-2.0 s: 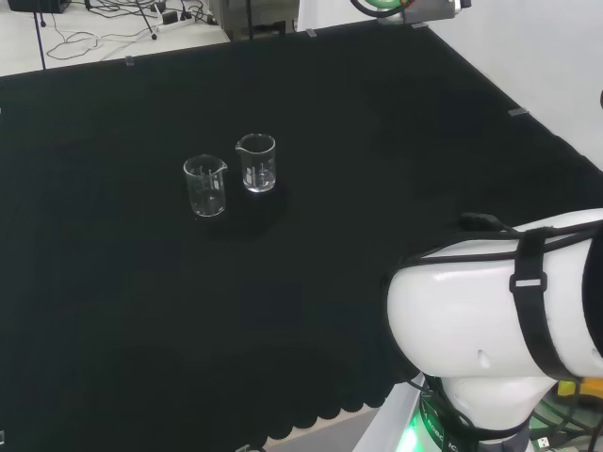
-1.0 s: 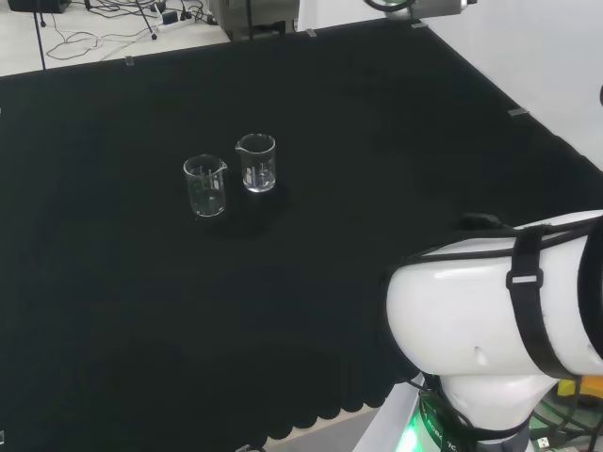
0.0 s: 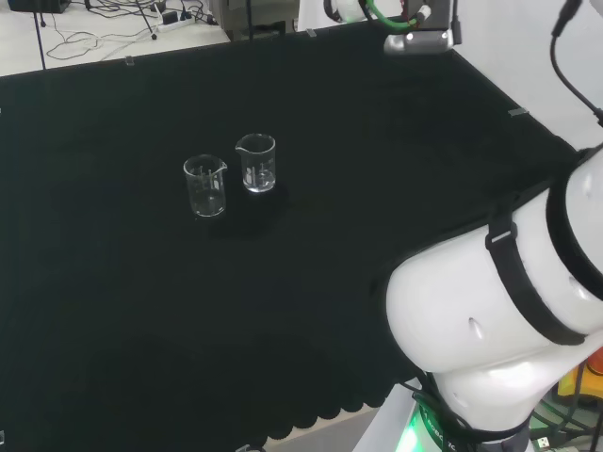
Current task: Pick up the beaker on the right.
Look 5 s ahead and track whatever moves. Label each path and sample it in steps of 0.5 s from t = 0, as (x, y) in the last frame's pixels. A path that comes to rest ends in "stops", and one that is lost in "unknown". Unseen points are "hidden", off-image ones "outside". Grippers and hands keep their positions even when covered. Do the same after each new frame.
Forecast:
robot's hand: outside (320, 25) (307, 51) (297, 69) (288, 107) (282, 125) (277, 129) (273, 139) (267, 141) (259, 143) (258, 146)

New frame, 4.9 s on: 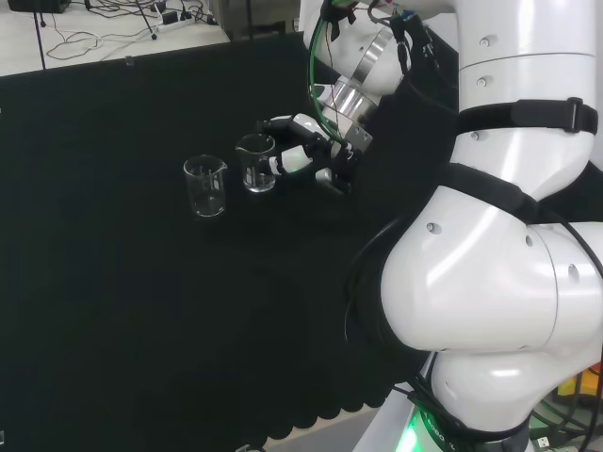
robot's hand: (258, 147) (258, 146) (254, 145) (253, 145) (253, 145) (249, 146) (250, 145) (254, 152) (250, 151) stops

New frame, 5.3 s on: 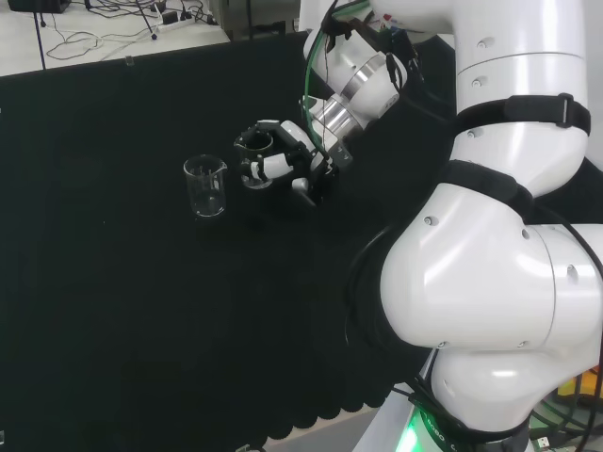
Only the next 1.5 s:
clear glass beaker: (255, 159) (265, 153) (269, 137) (273, 134)
robot's hand: (243, 154) (251, 147) (253, 132) (259, 132)

